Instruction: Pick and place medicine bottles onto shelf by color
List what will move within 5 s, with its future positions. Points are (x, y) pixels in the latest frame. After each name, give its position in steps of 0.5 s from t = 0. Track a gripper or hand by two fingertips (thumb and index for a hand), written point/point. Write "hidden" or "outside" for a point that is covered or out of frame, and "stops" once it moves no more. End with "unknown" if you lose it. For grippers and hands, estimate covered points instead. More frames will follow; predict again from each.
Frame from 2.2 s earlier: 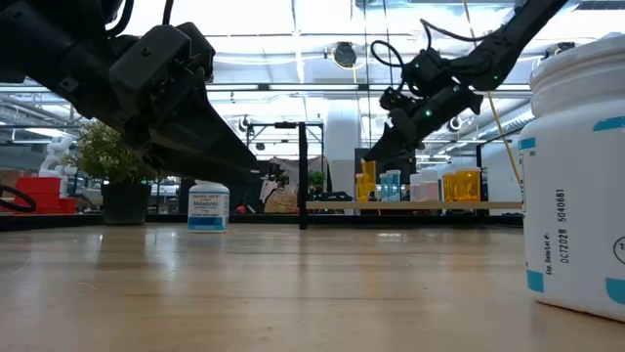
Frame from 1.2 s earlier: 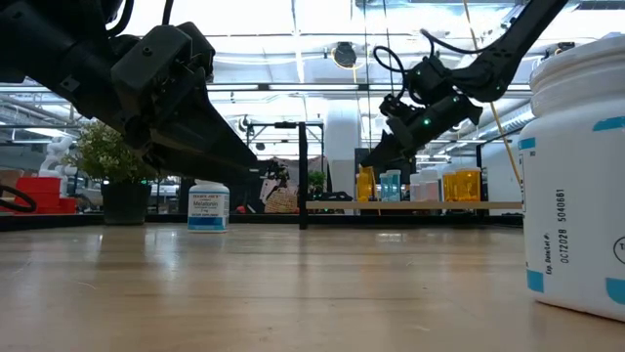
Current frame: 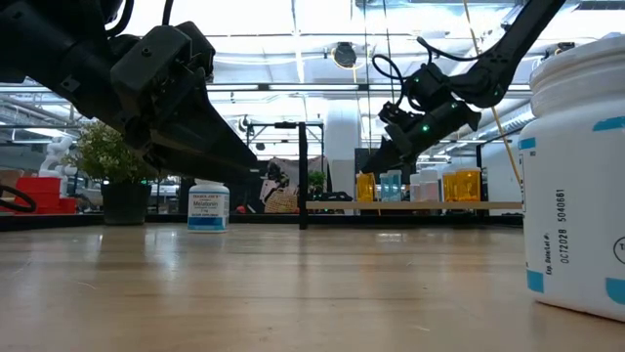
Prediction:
robot's left gripper: (244, 180)/(255, 165) (244, 180)/(255, 164) (244, 179)/(255, 161) (280, 99)/(290, 63) (283, 94)/(300, 58) (250, 125)/(261, 106) (205, 137)/(205, 133) (214, 156)/(213, 154) (216, 181)/(210, 183) (218, 198)/(212, 203) (202, 214)/(199, 223)
robot's right gripper: (363, 172)/(367, 174) (366, 144)/(369, 148) (389, 96)/(389, 104) (419, 67)/(409, 79) (429, 86)/(416, 95) (436, 91)/(423, 101) (433, 90)/(418, 96) (428, 100)/(413, 102) (427, 102)/(414, 106) (428, 103)/(415, 108) (424, 99)/(412, 103)

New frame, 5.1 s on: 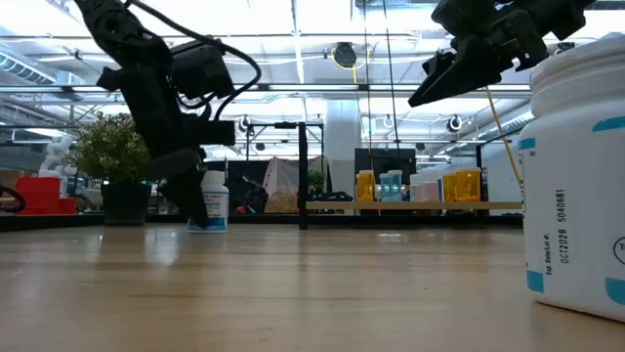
white melatonin bottle: (208, 201) (208, 202) (210, 201) (212, 199) (229, 179) (257, 156) (266, 152) (268, 148) (271, 143) (275, 145) (294, 114)
robot's left gripper: (206, 216)/(205, 224) (212, 226)/(213, 233) (205, 231)/(206, 238) (206, 230)/(205, 235) (227, 207)/(227, 210) (261, 186)/(258, 188) (263, 183)/(260, 185) (267, 178)/(265, 180) (273, 171)/(271, 172) stops
robot's right gripper: (424, 98)/(412, 103) (423, 97)/(411, 102) (417, 89)/(405, 94) (414, 86)/(403, 91) (377, 89)/(375, 96) (310, 99)/(309, 107) (276, 118)/(277, 130) (267, 130)/(268, 140) (268, 132)/(267, 138) (269, 134)/(269, 139) (285, 110)/(284, 117)

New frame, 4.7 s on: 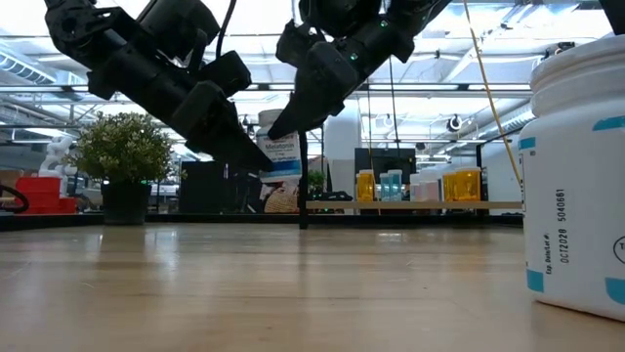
white melatonin bottle: (277, 147) (306, 93) (329, 75) (338, 71) (334, 77) (328, 98) (325, 134) (325, 161) (325, 175) (324, 182) (323, 182)
white melatonin bottle: (598, 182) (598, 182) (598, 182) (598, 182) (598, 182) (598, 182) (598, 182) (598, 182) (605, 181) (615, 179) (621, 178)
human hand: outside outside outside outside outside outside outside (471, 26)/(527, 0) (490, 72)/(568, 6) (500, 107)/(592, 11) (489, 109)/(584, 12)
robot's left gripper: (271, 171)/(272, 169) (268, 175)/(270, 170) (271, 167)/(273, 160) (274, 163)/(276, 155) (274, 163)/(278, 154) (273, 163)/(276, 155) (273, 163)/(276, 154) (272, 163)/(274, 155) stops
robot's right gripper: (273, 136)/(272, 142) (300, 83)/(299, 90) (324, 64)/(322, 69) (339, 61)/(338, 65) (325, 62)/(324, 67) (325, 90)/(324, 94) (323, 126)/(322, 129) (323, 154)/(322, 157) (322, 164)/(321, 166) (323, 182)/(322, 183) (323, 182)/(321, 183)

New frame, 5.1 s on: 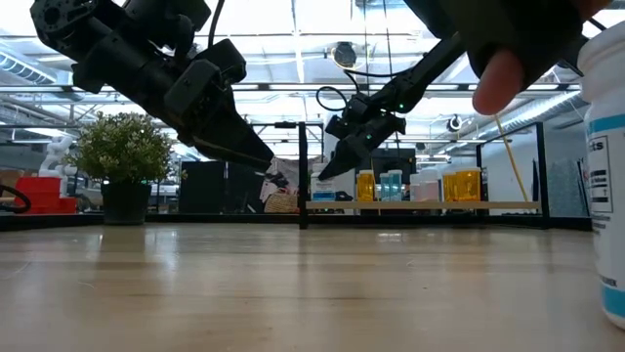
human hand: (486, 109)/(584, 12) (488, 103)/(589, 7) (490, 100)/(590, 4) (495, 101)/(593, 5) (493, 100)/(592, 5) (507, 49)/(586, 0) outside outside outside outside outside
robot's left gripper: (269, 166)/(272, 159) (269, 166)/(272, 159) (269, 166)/(272, 159) (269, 166)/(272, 159) (269, 166)/(272, 159) (269, 166)/(272, 159) (268, 167)/(270, 161) (267, 160)/(265, 149) (272, 112)/(272, 94) (358, 74)/(373, 29) (479, 38)/outside
robot's right gripper: (323, 182)/(321, 183) (324, 183)/(323, 183) (326, 183)/(325, 184) (329, 186)/(328, 187) (329, 185)/(328, 187) (331, 176)/(329, 178) (345, 137)/(345, 139) (380, 57)/(377, 63) (436, 31)/(425, 48) (478, 29)/(450, 59) outside/(544, 98)

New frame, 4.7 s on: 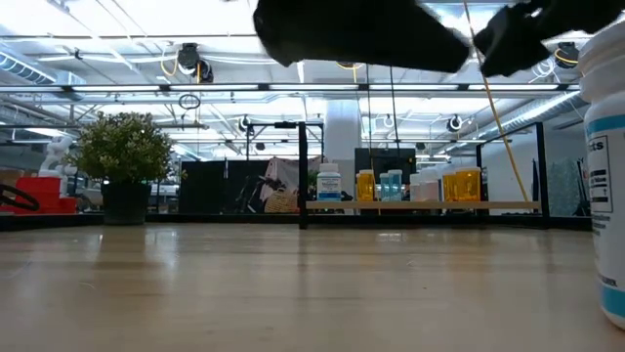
white melatonin bottle: (621, 178) (621, 178) (621, 178) (622, 178) (617, 177) (580, 176) (511, 177) (458, 179) (470, 190) (469, 187) (468, 185)
robot's left gripper: (438, 70)/(502, 6) (451, 66)/(544, 5) (431, 101)/(497, 76) (406, 125)/(461, 115) (400, 130)/(457, 117) (384, 137)/(433, 129) (384, 134)/(442, 114) (371, 144)/(423, 136) (340, 168)/(379, 175) (342, 166)/(382, 171) (343, 165)/(384, 170)
robot's right gripper: (533, 27)/(485, 65) outside/(572, 101) outside/(618, 115) outside/(598, 170) outside/(590, 165) outside/(598, 171) (551, 164)/(482, 174) (513, 160)/(461, 170) (548, 125)/(453, 158) (520, 153)/(438, 175) (497, 172)/(444, 183)

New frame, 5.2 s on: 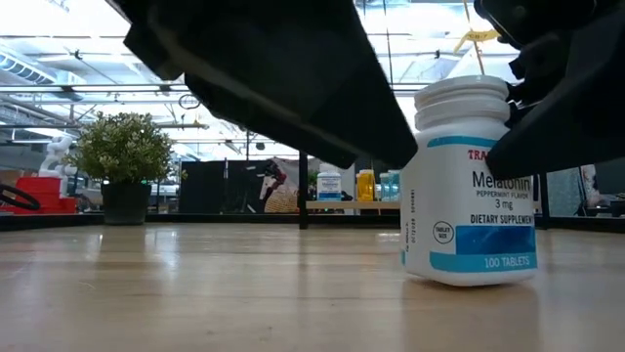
white melatonin bottle: (468, 184) (456, 187) (444, 190) (450, 190) (465, 189) (463, 188) (462, 187) (393, 55) (364, 69) (337, 90) (328, 118)
robot's left gripper: (348, 160)/(393, 161) (360, 180)/(416, 186) (356, 202)/(408, 212) (361, 199)/(415, 207) (373, 191)/(430, 196) (384, 182)/(444, 183) (368, 149)/(419, 146) (292, 164)/(300, 189) (309, 175)/(323, 187) (267, 138)/(276, 127) (260, 141)/(266, 130)
robot's right gripper: (496, 166)/(441, 179) (452, 162)/(417, 173) (455, 162)/(418, 173) (485, 132)/(423, 153) (503, 136)/(445, 155) (503, 151)/(445, 164) (487, 152)/(441, 161) (403, 36)/(391, 52) (368, 54)/(363, 62) (339, 79)/(336, 83) (329, 106)/(328, 111)

